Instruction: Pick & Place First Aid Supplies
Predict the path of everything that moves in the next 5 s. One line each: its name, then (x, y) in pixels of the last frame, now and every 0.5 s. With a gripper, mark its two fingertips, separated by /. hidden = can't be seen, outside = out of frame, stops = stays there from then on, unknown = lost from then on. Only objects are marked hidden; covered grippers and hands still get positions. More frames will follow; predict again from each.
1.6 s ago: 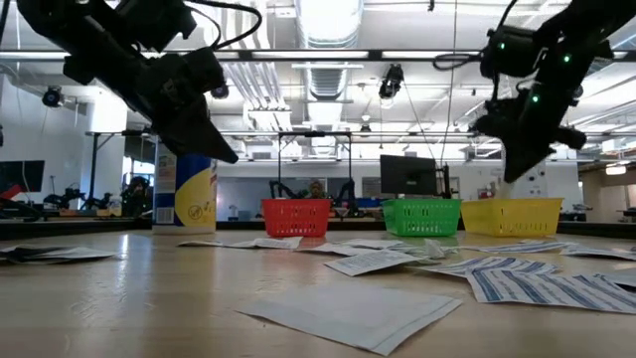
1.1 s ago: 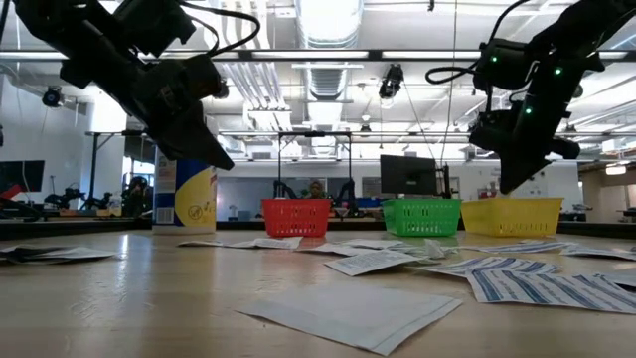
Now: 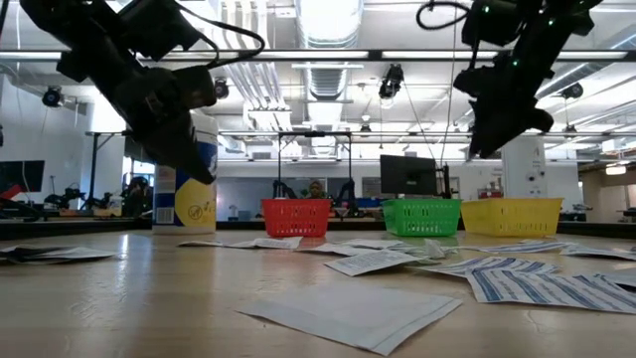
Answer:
blue-printed wipe packet: (201, 244) (201, 244) (201, 244) (200, 244) (199, 243) (195, 244) (200, 245) (208, 245) (216, 245) stops
robot's left gripper: (207, 177)/(207, 177) (191, 193)/(191, 193) (182, 213)/(182, 213) (184, 236)/(184, 236) (174, 242)/(174, 242) (152, 264)/(152, 264) (150, 276)/(150, 276) (165, 264)/(165, 264) (186, 250)/(185, 250) (192, 246)/(192, 246) (190, 246)/(190, 246)
robot's right gripper: (473, 153)/(481, 157) (411, 100)/(415, 107) (353, 115)/(357, 122) (291, 140)/(298, 148) (243, 173)/(255, 182) (232, 197)/(247, 208) (222, 205)/(238, 218) (223, 210)/(239, 223) (231, 223)/(248, 235) (228, 220)/(246, 232) (229, 229)/(246, 240)

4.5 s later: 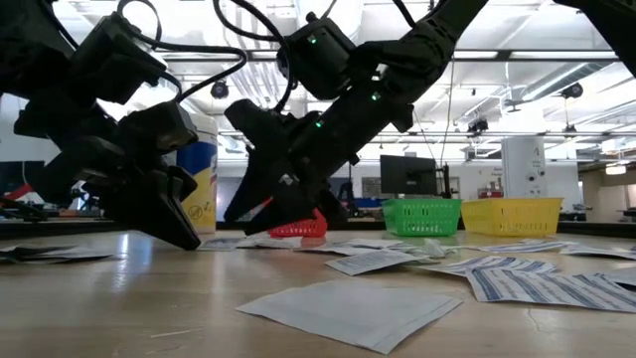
blue-printed wipe packet: (220, 244) (219, 244) (221, 241) (234, 231) (247, 221) (277, 196) (346, 152) (391, 130) hidden hidden hidden
robot's left gripper: (192, 246)/(192, 246) (190, 246)/(190, 246) (192, 245)/(192, 245) (193, 245)/(193, 245) (197, 229)/(197, 229) (208, 186)/(208, 186) (214, 148)/(214, 148) (217, 129)/(217, 129) (222, 135)/(222, 135) (218, 149)/(218, 149) (204, 165)/(204, 165)
robot's right gripper: (228, 220)/(246, 232) (229, 229)/(246, 240) (220, 227)/(237, 240) (223, 231)/(228, 235) (236, 228)/(236, 228) (285, 189)/(285, 189) (361, 150)/(361, 150) (412, 123)/(412, 123) (416, 156)/(416, 156) (416, 191)/(416, 191) (418, 198)/(420, 199)

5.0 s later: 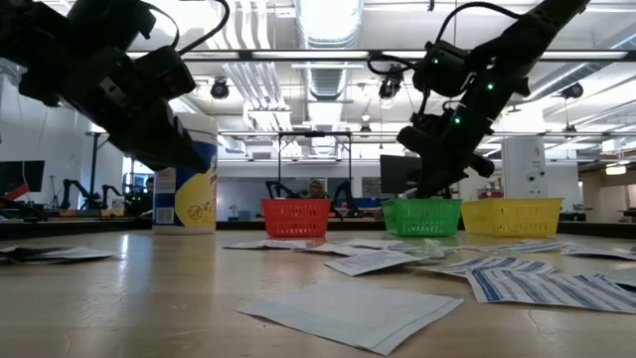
small white wipe packet: (78, 254) (78, 254) (78, 254) (78, 254) (78, 254) (78, 253) (78, 252) (107, 250) (153, 247) (182, 245) (188, 245)
white printed sachet: (8, 251) (8, 251) (8, 251) (8, 251) (8, 251) (8, 253) (8, 255) (15, 259) (51, 258) (100, 255) (117, 254)
thin flat wrapped bandage: (48, 258) (48, 258) (48, 258) (48, 258) (48, 258) (52, 257) (57, 257) (89, 255) (142, 251) (174, 249) (182, 248)
robot's left gripper: (204, 165)/(204, 165) (189, 168)/(189, 167) (187, 169)/(187, 169) (79, 172)/(78, 172) (7, 197)/(7, 197) outside outside (24, 272)/(24, 272) (83, 282)/(83, 282) (132, 276)/(132, 276) (145, 268)/(145, 268)
robot's right gripper: (418, 198)/(420, 199) (409, 182)/(418, 184) (379, 139)/(384, 146) (347, 114)/(350, 124) (284, 123)/(289, 132) (258, 127)/(262, 136) (266, 141)/(270, 149) (266, 144)/(271, 151) (266, 144)/(272, 153) (266, 151)/(274, 160) (225, 184)/(244, 199)

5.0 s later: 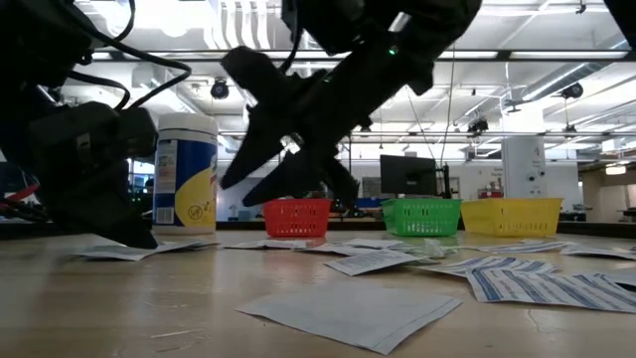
small white wipe packet: (188, 245) (192, 245) (195, 245) (196, 244) (196, 240) (197, 236) (202, 229) (238, 197) (320, 173) (369, 162) (402, 181)
thin flat wrapped bandage: (182, 248) (186, 248) (190, 247) (192, 247) stops
robot's left gripper: (145, 268)/(145, 268) (152, 262)/(152, 262) (163, 250)/(163, 250) (162, 256)/(162, 256) (164, 262)/(164, 262) (169, 256)/(169, 256) (178, 226)/(178, 226) (195, 165)/(195, 165) (214, 156)/(214, 156) (215, 176)/(215, 176) (204, 186)/(204, 186)
robot's right gripper: (225, 184)/(244, 199) (212, 204)/(233, 220) (215, 208)/(236, 223) (212, 227)/(234, 241) (199, 231)/(215, 244) (206, 238)/(208, 240) (220, 224)/(220, 224) (252, 190)/(252, 190) (333, 169)/(333, 169) (382, 149)/(383, 149) (410, 183)/(410, 183)

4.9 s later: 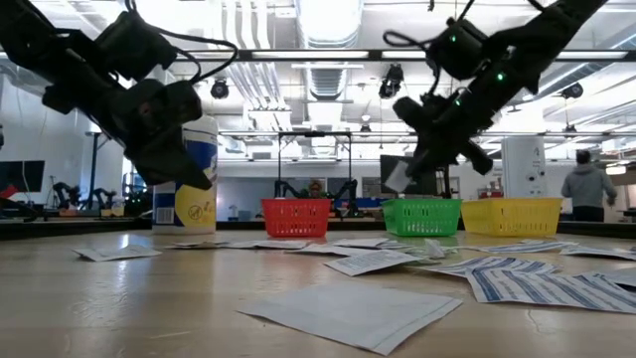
small white wipe packet: (399, 177) (411, 195) hidden hidden hidden hidden hidden hidden hidden hidden hidden
robot's left gripper: (206, 183)/(206, 183) (202, 186)/(202, 186) (194, 184)/(194, 184) (176, 178)/(176, 178) (212, 183)/(212, 183) (247, 200)/(247, 200) (273, 198)/(273, 198) (304, 223)/(304, 223) (297, 245)/(297, 245) (292, 249)/(292, 249) (293, 250)/(293, 250)
robot's right gripper: (406, 176)/(407, 176) (418, 195)/(418, 195) (420, 199)/(425, 201) (409, 156)/(418, 164) (386, 131)/(390, 138) (377, 152)/(380, 158) (348, 148)/(352, 156) (357, 165)/(361, 173) (374, 196)/(380, 202) (375, 234)/(386, 244) (369, 243)/(384, 257)

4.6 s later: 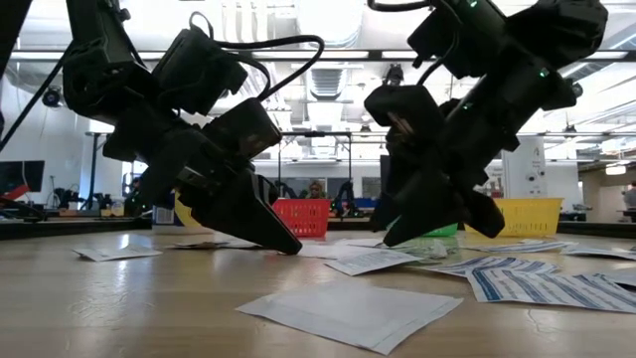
white gauze pad packet: (336, 251) (336, 251) (336, 251) (337, 250) (337, 249) (337, 243) (333, 228) (329, 210) (319, 178) (310, 147) (302, 158)
robot's left gripper: (291, 250)/(291, 250) (292, 251)/(292, 251) (292, 251)/(292, 251) (291, 252)/(291, 252) (295, 248)/(295, 248) (300, 243)/(300, 243) (303, 193)/(303, 193) (260, 134)/(260, 134) (231, 130)/(231, 130) (235, 136)/(235, 136) (228, 146)/(228, 146)
robot's right gripper: (371, 231)/(385, 244) (367, 242)/(382, 256) (374, 244)/(389, 259) (372, 245)/(385, 257) (372, 246)/(379, 253) (376, 250)/(376, 250) (373, 236)/(373, 236) (367, 195)/(367, 195) (345, 153)/(345, 153) (323, 133)/(323, 133) (319, 158)/(319, 158)

